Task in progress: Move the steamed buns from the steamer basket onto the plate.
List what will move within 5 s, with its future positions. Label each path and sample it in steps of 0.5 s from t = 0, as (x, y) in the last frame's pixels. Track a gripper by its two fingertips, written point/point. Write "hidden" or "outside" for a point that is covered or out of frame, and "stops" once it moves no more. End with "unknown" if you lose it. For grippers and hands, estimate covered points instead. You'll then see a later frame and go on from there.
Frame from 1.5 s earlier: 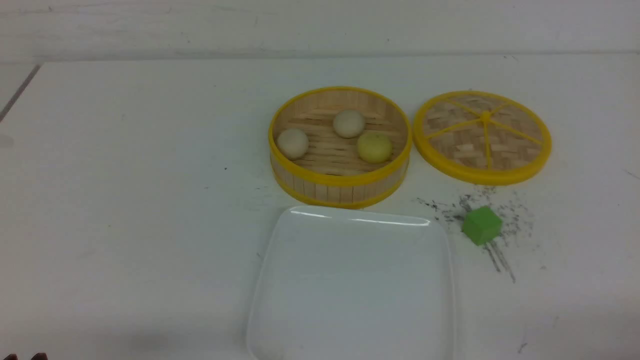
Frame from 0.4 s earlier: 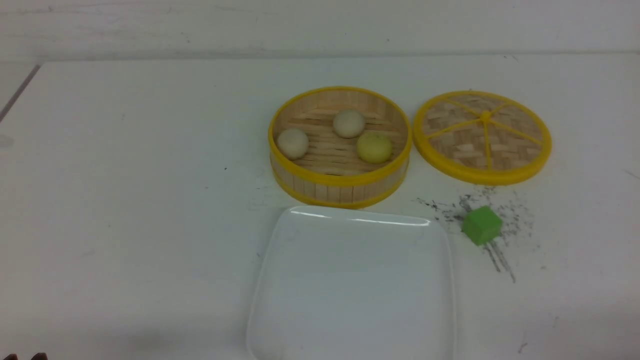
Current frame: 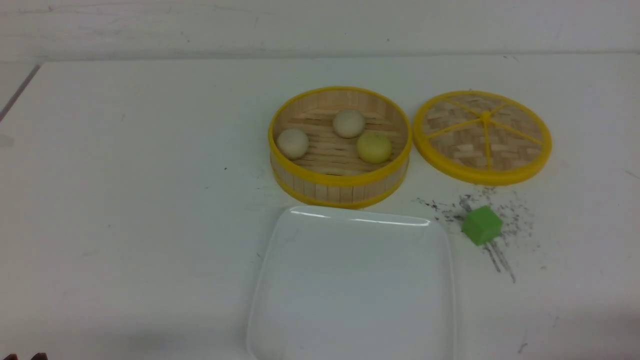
robot's left gripper: outside outside outside (23, 354)/(49, 350) (25, 320)/(41, 311) (34, 318)/(44, 306) (40, 322)/(51, 311) (40, 322)/(51, 311) (40, 322)/(51, 311) (42, 323)/(54, 313) (56, 335)/(69, 325)
robot's right gripper: outside outside outside outside outside outside outside (501, 41)/(512, 32) (426, 96)/(433, 90) (390, 120)/(398, 111) (378, 154)/(385, 142)

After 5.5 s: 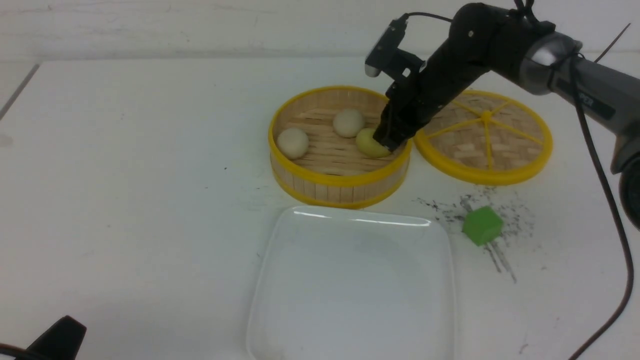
yellow steamed bun: (373, 143) (390, 97) (401, 92) (420, 198) (426, 330) (413, 339) (414, 351) stops
robot's right gripper: (379, 137)/(379, 137) (390, 94)/(390, 94) (408, 83)/(408, 82) (427, 186)/(427, 185) (427, 322)/(428, 321) (413, 325)/(415, 316) (396, 290)/(405, 267) (410, 136)/(426, 115) outside (413, 33)/(422, 30) (356, 101)/(364, 93)

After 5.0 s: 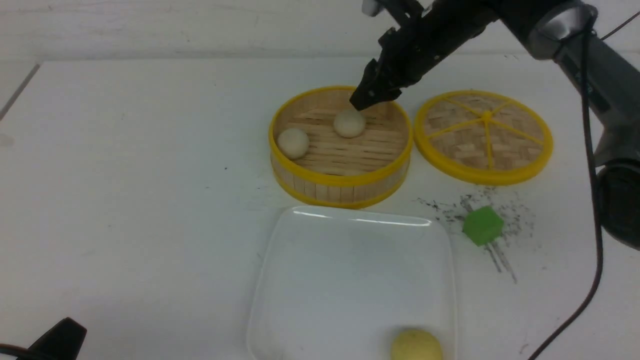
white steamed bun: (349, 124) (349, 124) (348, 123) (348, 124) (361, 107) (381, 78) (404, 21) (455, 22) (469, 212) (446, 267) (425, 282)
robot's right gripper: (356, 101)/(364, 93) (367, 122)/(375, 112) (350, 115)/(358, 106) (351, 124)/(357, 116) (353, 119)/(354, 119) (371, 100)/(371, 100) (410, 3)/(410, 3) outside (477, 228)/(477, 227) (441, 257)/(441, 256) (426, 274)/(427, 273)

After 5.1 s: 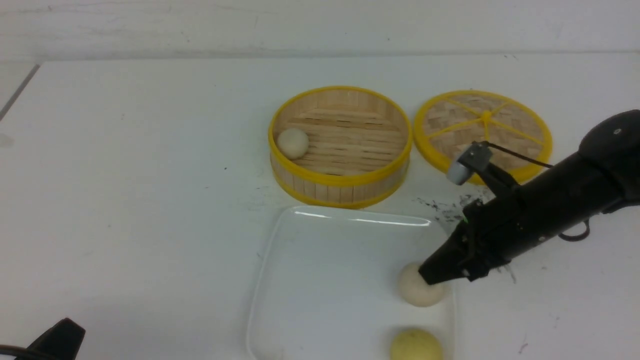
white steamed bun: (422, 284) (418, 299) (417, 306) stops
robot's left gripper: (55, 338)/(70, 329) (55, 338)/(70, 329) (37, 319)/(55, 312) (14, 286)/(36, 280) (9, 251)/(34, 245) (50, 175)/(75, 171) (165, 116)/(187, 116) (238, 67)/(257, 70) (227, 50)/(244, 54) (230, 64)/(241, 71) (277, 99)/(284, 108)
robot's right gripper: (423, 275)/(423, 275) (417, 287)/(420, 281) (401, 251)/(410, 227) (547, 93)/(583, 40) outside outside outside outside outside outside outside

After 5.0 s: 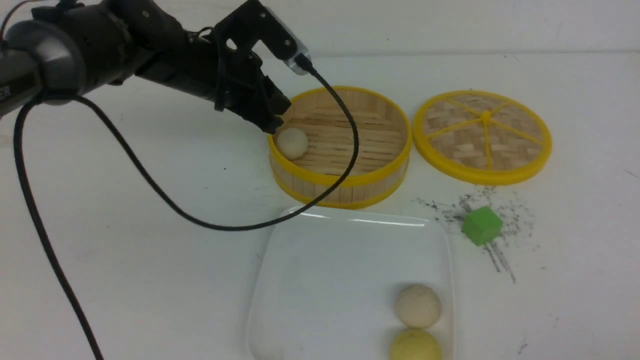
white steamed bun: (292, 143) (292, 143) (292, 143) (292, 143) (292, 143) (292, 143) (280, 124) (251, 76) (288, 141) (294, 331) (302, 296)
robot's left gripper: (280, 97)/(287, 106) (290, 105)/(299, 112) (277, 126)/(290, 135) (281, 129)/(294, 138) (292, 129)/(304, 139) (297, 144)/(300, 146) (292, 114)/(293, 115) (252, 60)/(254, 61) (288, 127)/(289, 128) (298, 320)/(299, 322) (303, 285)/(305, 287)

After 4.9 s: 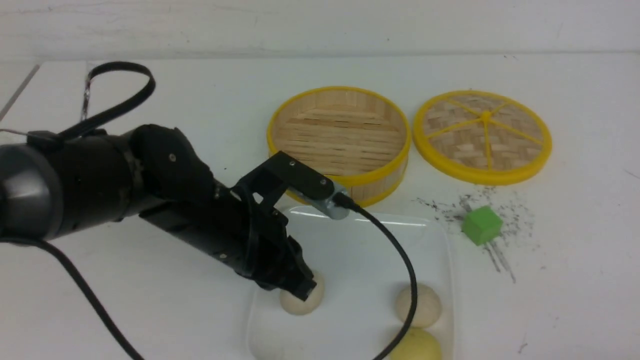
white steamed bun: (302, 292) (300, 310) (301, 316) stops
robot's left gripper: (304, 276)/(305, 278) (302, 298)/(304, 300) (286, 284)/(321, 310) (285, 147)/(317, 166) outside outside (22, 121)/(71, 136) outside/(51, 163) stops

